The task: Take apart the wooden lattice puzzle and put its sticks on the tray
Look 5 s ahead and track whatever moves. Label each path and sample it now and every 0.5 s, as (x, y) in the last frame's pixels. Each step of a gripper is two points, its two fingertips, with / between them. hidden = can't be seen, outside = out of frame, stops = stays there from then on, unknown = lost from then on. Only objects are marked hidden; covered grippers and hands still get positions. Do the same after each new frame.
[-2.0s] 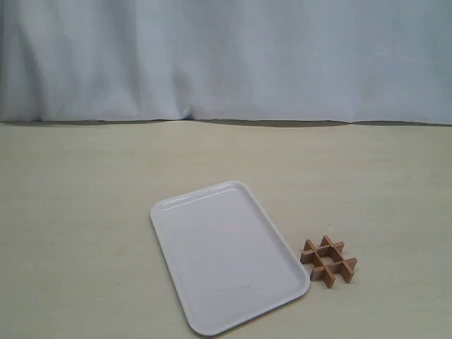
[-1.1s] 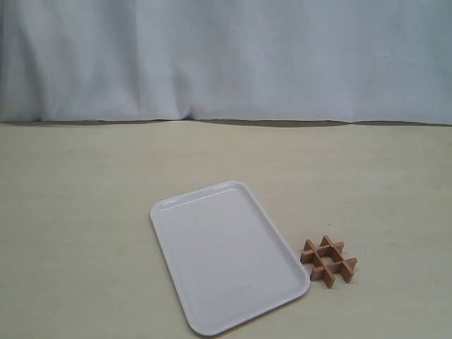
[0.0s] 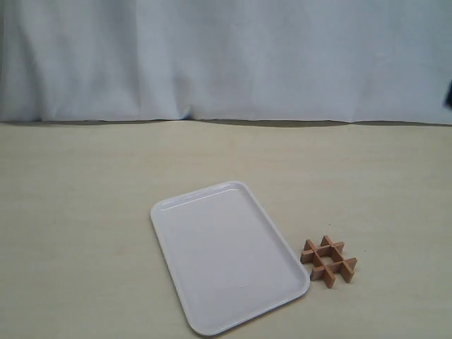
notched wooden stick: (338, 259) (338, 259) (338, 259) (338, 259) (338, 259) (338, 258) (302, 238) (243, 206) (212, 214) (187, 232) (187, 233)
black robot gripper: outside (370, 243)/(388, 234) (353, 271)/(370, 262) (344, 282)/(359, 273) (339, 273)/(351, 267) (338, 267)/(347, 263) (305, 248)/(311, 245) (249, 220)/(255, 217) (217, 226)/(225, 222) (191, 241)/(201, 235) (266, 225)/(281, 226)

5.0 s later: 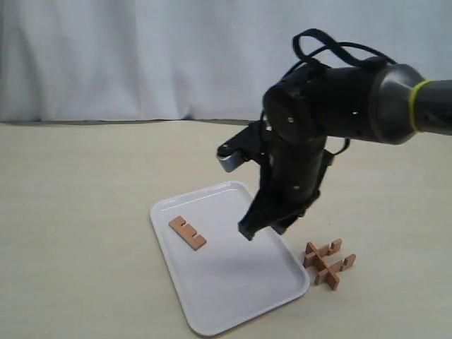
notched wooden stick: (322, 266) (322, 266) (322, 266) (322, 266) (322, 266) (322, 266) (322, 266) (322, 266) (323, 246) (258, 202) (214, 217)
notched wooden stick: (323, 253) (323, 253) (323, 253) (323, 253) (323, 253) (323, 253) (323, 253) (323, 253) (316, 249) stops
black robot gripper: (266, 225)/(281, 226) (332, 276)/(351, 277) (327, 281)/(344, 277) (322, 279)/(337, 273) (321, 275)/(333, 270) (322, 275)/(331, 270) (322, 274)/(330, 270) (322, 274)/(329, 270) (325, 256)/(331, 252) (262, 215)/(268, 212) (219, 226)/(226, 222)

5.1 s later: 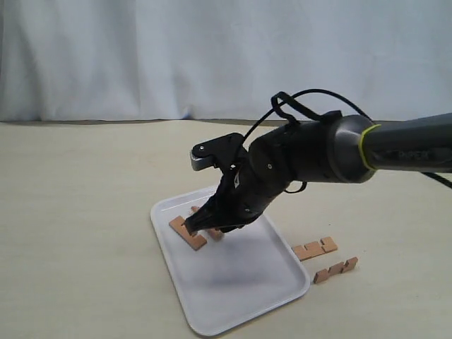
notched wooden stick: (335, 270) (335, 270) (335, 270) (335, 270) (335, 270) (335, 270) (335, 270) (335, 272) hidden (272, 217) (220, 216)
black robot gripper: (213, 231)/(219, 227) (263, 219)/(278, 213) (342, 282)/(340, 264) (333, 280)/(331, 264) (338, 284)/(334, 268) (338, 281)/(334, 266) (335, 275)/(334, 268) (334, 276)/(333, 269) (332, 256)/(332, 249) (271, 222)/(275, 216) (221, 201)/(226, 191)

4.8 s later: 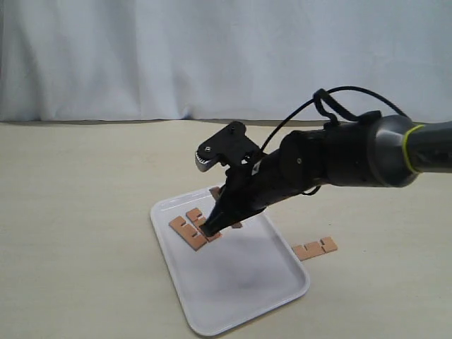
notched wooden stick: (226, 208) (212, 230) stops
notched wooden stick: (314, 249) (314, 249) (314, 249) (314, 249) (314, 249) (314, 249) (314, 249) (313, 243) (313, 239) stops
black robot gripper: (226, 213)/(232, 208) (213, 183)/(218, 166) (324, 260)/(323, 244) (331, 269)/(327, 252) (343, 260)/(336, 243) (341, 260)/(332, 241) (333, 259)/(324, 240) (331, 250)/(323, 232) (318, 226)/(328, 216) (306, 233)/(343, 232) (304, 234)/(344, 239)

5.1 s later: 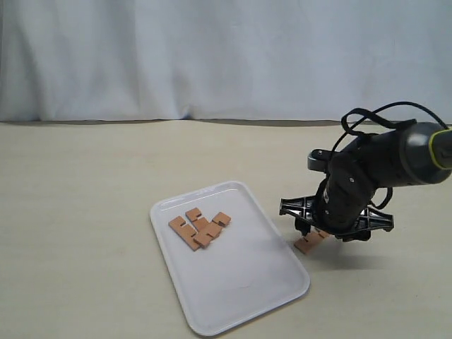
notched wooden stick: (313, 239) (317, 241) (308, 237) (268, 225) (242, 246) (227, 258) stops
black robot gripper: (304, 234)/(344, 239) (306, 231)/(331, 234) (299, 227)/(317, 227) (257, 214)/(275, 213) (232, 222)/(252, 221) (266, 214)/(290, 215) (335, 196)/(357, 200) outside outside outside outside

